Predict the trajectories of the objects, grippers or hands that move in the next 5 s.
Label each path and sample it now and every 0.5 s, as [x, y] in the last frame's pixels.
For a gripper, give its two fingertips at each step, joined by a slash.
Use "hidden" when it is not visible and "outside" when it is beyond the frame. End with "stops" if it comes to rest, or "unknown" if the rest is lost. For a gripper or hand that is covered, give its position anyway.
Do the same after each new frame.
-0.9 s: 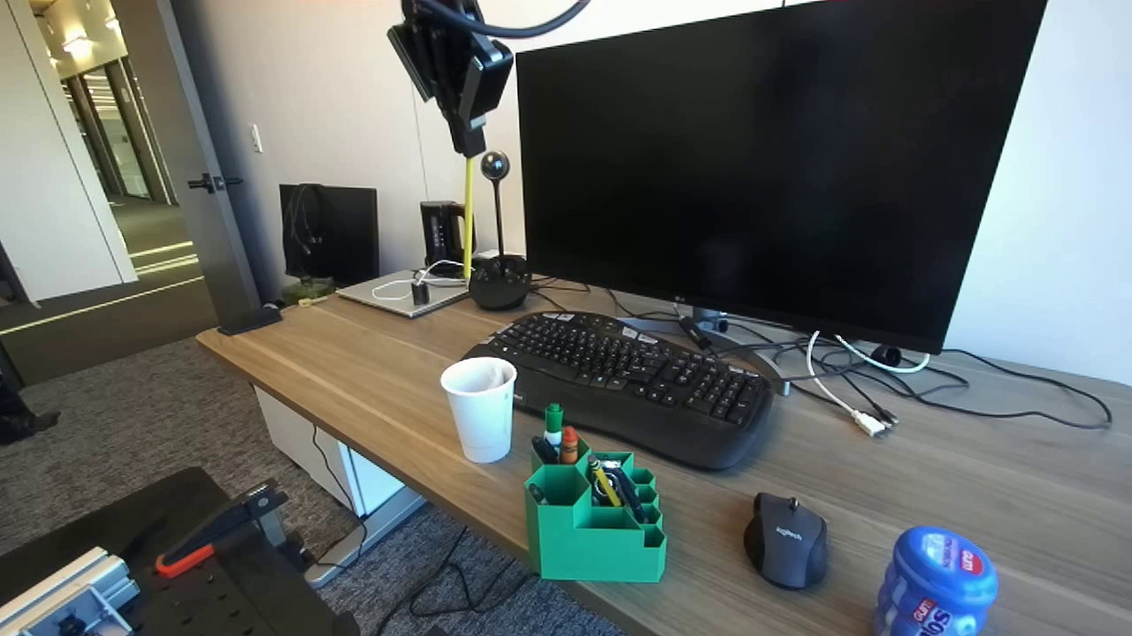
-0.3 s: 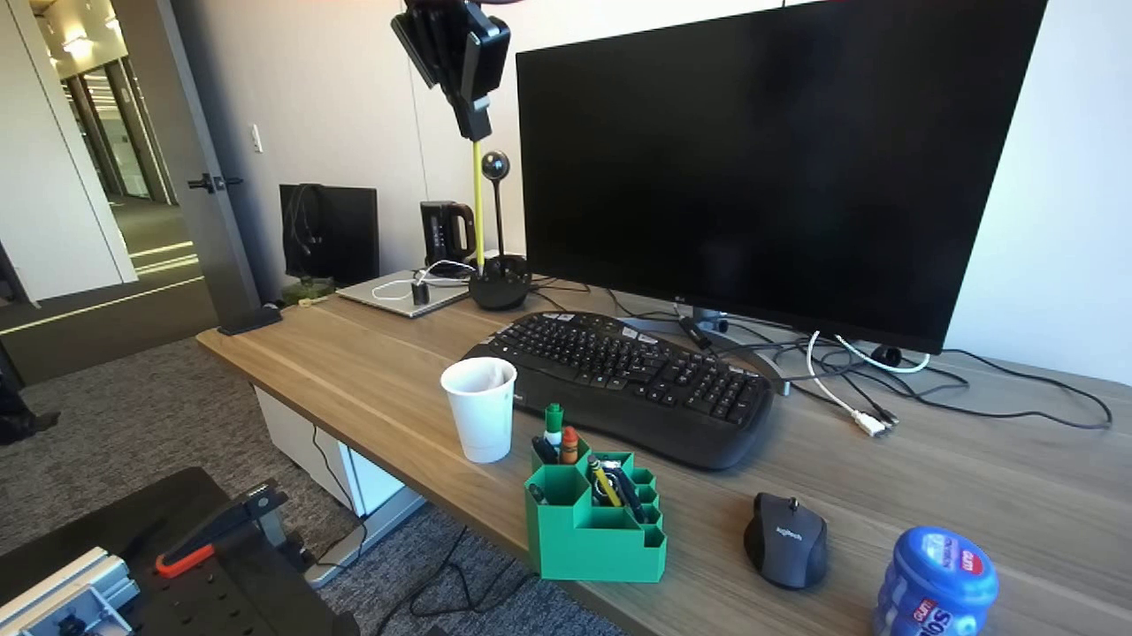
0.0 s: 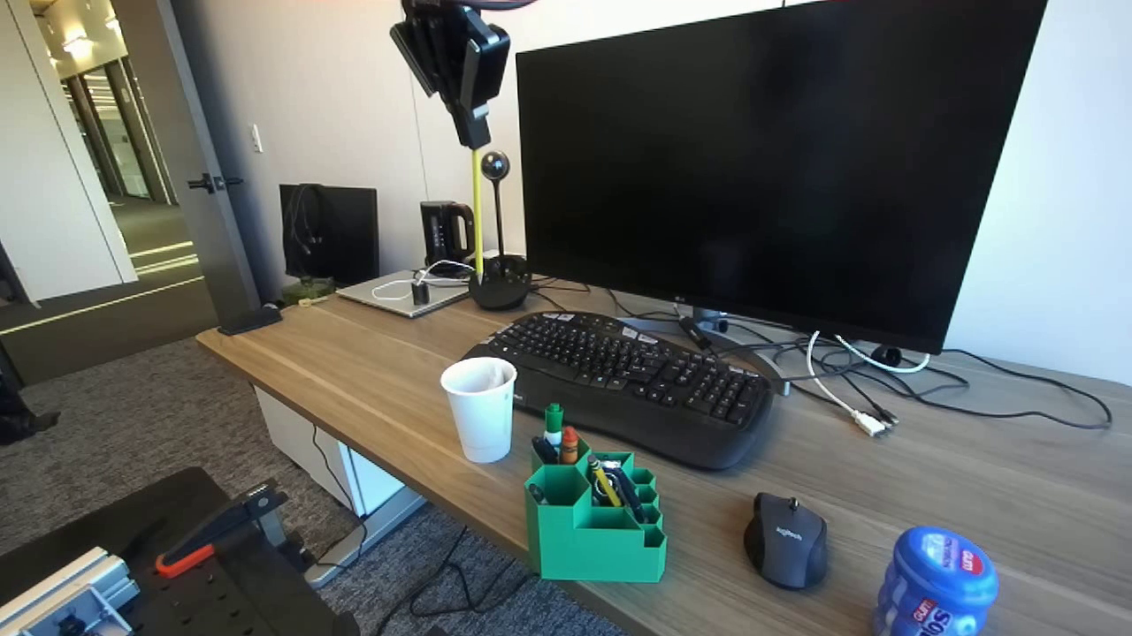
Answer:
yellow pencil: [478, 205] [481, 235] [472, 260] [476, 269] [481, 279] [500, 277] [512, 270] [529, 269] [551, 270] [586, 285] [604, 311]
gripper: [480, 145]/[474, 143] [483, 174]/[477, 172] [476, 200]/[470, 197] [476, 222]/[470, 219] [479, 228]/[473, 226] [503, 217]/[497, 215] [515, 215]/[508, 213] [533, 213]/[526, 210] [556, 210]/[550, 207] [586, 213]/[579, 210] [614, 242]/[606, 239]

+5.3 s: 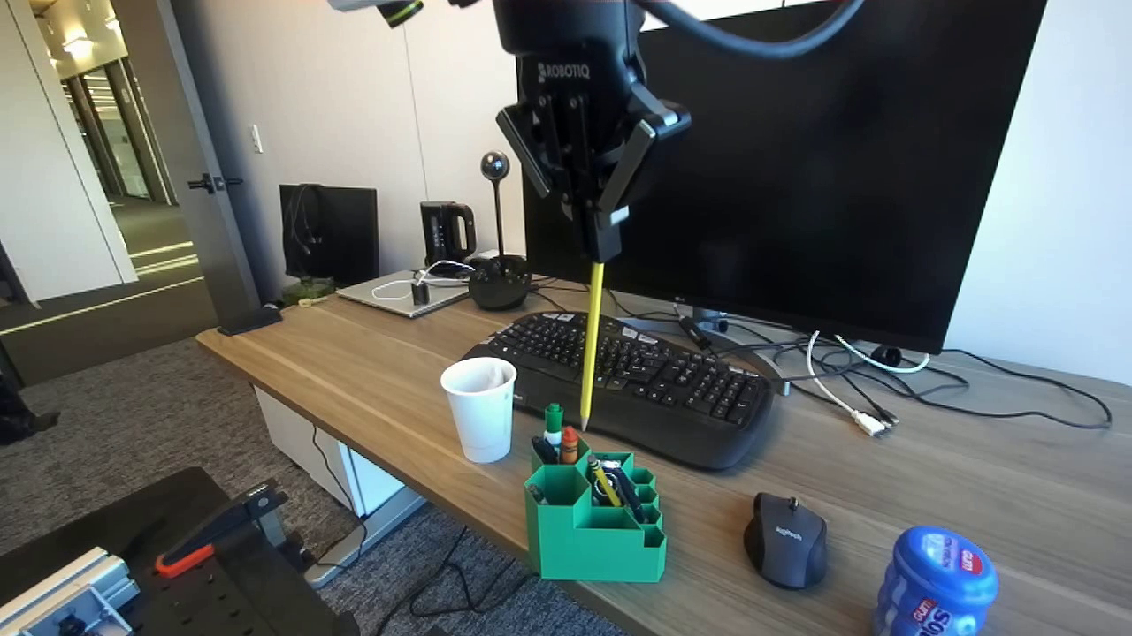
yellow pencil: [592, 334] [599, 352] [584, 371] [568, 387] [557, 386] [565, 359] [566, 364] [569, 387] [576, 448] [580, 470] [583, 475]
gripper: [606, 257]/[597, 254] [614, 269]/[603, 265] [603, 281]/[592, 278] [581, 308]/[570, 304] [570, 311]/[560, 307] [575, 286]/[565, 282] [576, 291]/[567, 288] [578, 297]/[566, 292] [605, 301]/[542, 277] [625, 293]/[533, 260] [629, 284]/[535, 249]

